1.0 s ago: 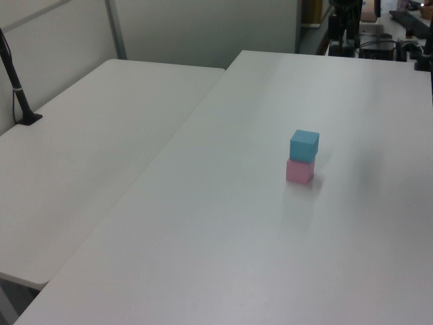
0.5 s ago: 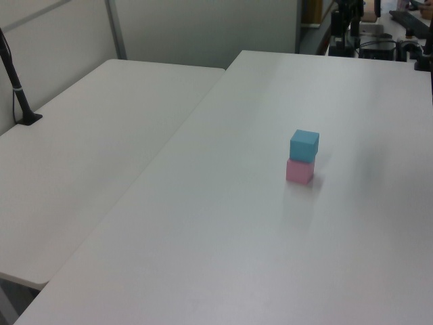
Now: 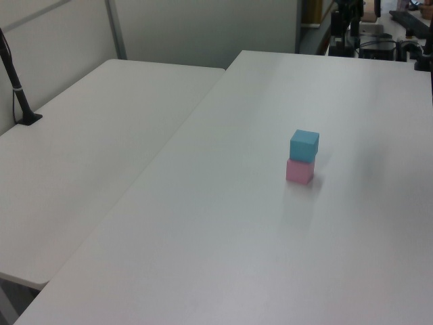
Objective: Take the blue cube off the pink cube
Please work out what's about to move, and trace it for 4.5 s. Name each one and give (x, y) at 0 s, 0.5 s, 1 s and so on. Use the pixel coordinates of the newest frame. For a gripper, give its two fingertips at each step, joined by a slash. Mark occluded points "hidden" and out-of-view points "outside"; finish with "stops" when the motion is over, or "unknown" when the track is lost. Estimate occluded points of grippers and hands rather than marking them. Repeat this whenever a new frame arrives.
blue cube: (304, 146) (304, 146) (304, 146) (304, 146) (304, 147) (303, 139) (255, 172) (232, 200) stops
gripper: (355, 37)/(341, 50) (354, 38)/(341, 51) (333, 63)/(325, 79) (305, 115)/(296, 135) (307, 134)/(300, 155) (306, 133)/(301, 146) (262, 156)/(254, 169) (238, 189)/(228, 205) (235, 174)/(221, 195) (300, 75)/(283, 90)

